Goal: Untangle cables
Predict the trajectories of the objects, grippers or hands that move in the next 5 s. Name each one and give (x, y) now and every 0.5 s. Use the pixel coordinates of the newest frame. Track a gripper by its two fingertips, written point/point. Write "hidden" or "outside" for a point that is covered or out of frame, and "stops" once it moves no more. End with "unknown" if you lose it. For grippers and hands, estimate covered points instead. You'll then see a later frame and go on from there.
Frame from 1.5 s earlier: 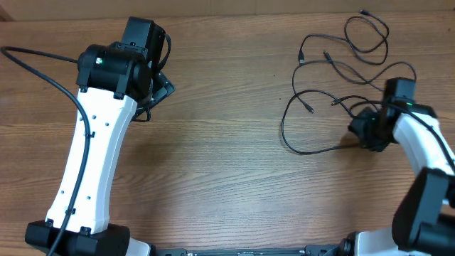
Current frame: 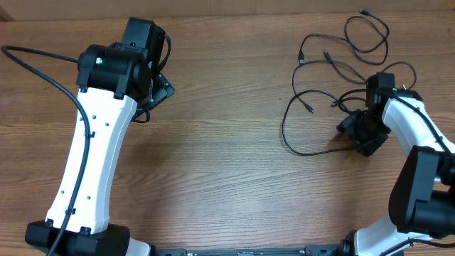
long black USB cable: (347, 123) (347, 123) (346, 122) (347, 120) (361, 114) (373, 120) (385, 129) (387, 133) (388, 138) (381, 151) (380, 151)
robot's right gripper: (342, 136)/(358, 151) (353, 141)/(363, 152) (353, 144)/(359, 150) (361, 144)/(361, 144) (384, 120)/(384, 120) (419, 141)/(419, 141) (439, 144)/(439, 144) (445, 153)/(445, 153) (446, 157)/(447, 158) (436, 144)/(450, 179) (413, 130)/(427, 158)

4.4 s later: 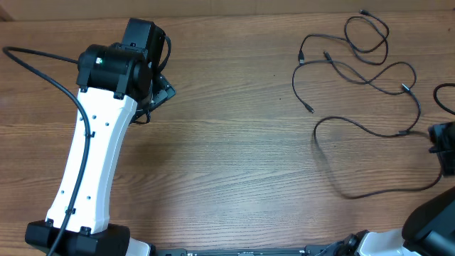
long black USB cable: (381, 151) (380, 151) (380, 151) (380, 151) (380, 151) (380, 151) (376, 151) (372, 150) (368, 149) stops
robot's right gripper: (437, 145)/(449, 177) (421, 134)/(435, 165) (349, 128)/(369, 147) (307, 140)/(324, 148) (303, 146)/(319, 153) (308, 146)/(323, 152) (309, 153)/(312, 155) (297, 132)/(308, 136) (320, 116)/(348, 135) (385, 129)/(399, 151) (411, 142)/(416, 159)

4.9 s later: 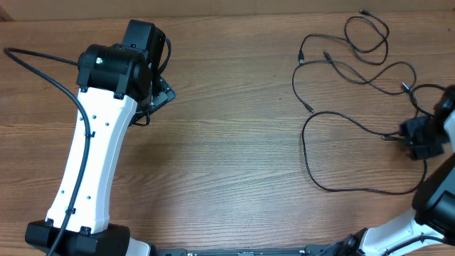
robot's right gripper: (404, 139)/(411, 156) (416, 142)/(420, 159) (414, 141)/(417, 159) (408, 142)/(412, 159) (408, 146)/(411, 161) (401, 150)/(401, 150) (384, 141)/(384, 141) (372, 139)/(372, 139) (370, 139)/(376, 147) (325, 134)/(353, 154) (304, 145)/(324, 153)

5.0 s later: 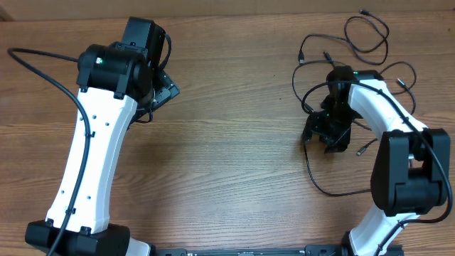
robot's right gripper: (304, 145)/(324, 153) (291, 149)/(311, 153) (296, 148)/(302, 149) (292, 135)/(297, 136) (295, 126)/(313, 134) (332, 116)/(360, 137) (385, 141)/(402, 171) (391, 140)/(403, 169) (385, 140)/(395, 165) (383, 141)/(392, 163) (384, 147)/(388, 156)

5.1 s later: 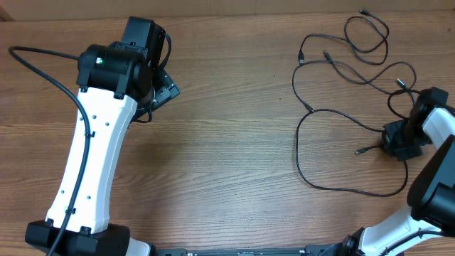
robot's left gripper: (126, 119)/(162, 94) (126, 119)/(162, 95) (126, 119)/(162, 95) (126, 119)/(162, 95) (141, 113)/(178, 95) (159, 125)/(202, 114) (124, 180)/(169, 170) (112, 223)/(147, 212) (109, 224)/(145, 212) stops
robot's right gripper: (384, 148)/(387, 152) (384, 139)/(384, 139) (379, 146)/(379, 146) (363, 138)/(384, 163) (366, 123)/(389, 151) (324, 133)/(356, 149) (338, 164)/(374, 175) (339, 169)/(376, 180) stops

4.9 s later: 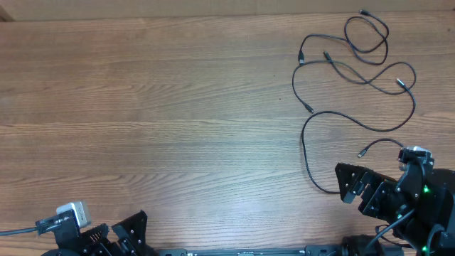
robot's right gripper: (339, 169)/(376, 180) (343, 165)/(382, 175) (340, 150)/(381, 151) (329, 151)/(368, 147) (321, 148)/(360, 135) (315, 149)/(353, 134) (309, 154)/(343, 140) (312, 152)/(349, 139) (320, 148)/(359, 140) (328, 145)/(367, 141) (328, 145)/(368, 141)

